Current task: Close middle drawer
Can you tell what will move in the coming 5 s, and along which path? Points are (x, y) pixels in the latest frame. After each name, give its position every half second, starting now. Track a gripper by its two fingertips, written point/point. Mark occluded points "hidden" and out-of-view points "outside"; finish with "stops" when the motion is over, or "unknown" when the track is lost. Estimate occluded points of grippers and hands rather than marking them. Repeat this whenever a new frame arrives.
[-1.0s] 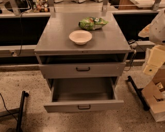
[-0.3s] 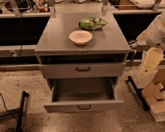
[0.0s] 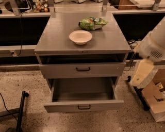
robot gripper: (134, 50)/(132, 85) (129, 65)/(126, 99) (120, 75)/(117, 109) (112, 82)/(109, 115) (108, 87)/(105, 119) (104, 92)/(104, 122) (102, 98)/(103, 127) (100, 104)/(100, 125) (98, 109)/(98, 122) (98, 114)/(98, 118) (95, 115)/(95, 116)

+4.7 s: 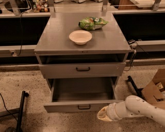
gray drawer with black handle: (84, 95) (84, 95) (84, 95) (84, 95) (84, 94) (84, 93) (84, 91) (83, 89) (83, 86) (83, 84) (83, 82)
robot gripper: (97, 116)/(97, 117) (94, 114)/(94, 116) (93, 114)/(93, 115) (93, 112)/(93, 113) (93, 109)/(93, 110) (92, 107)/(92, 108) (92, 106)/(92, 107) (92, 102)/(92, 103) (94, 97)/(94, 98) (96, 93)/(96, 94) (99, 90)/(98, 92)

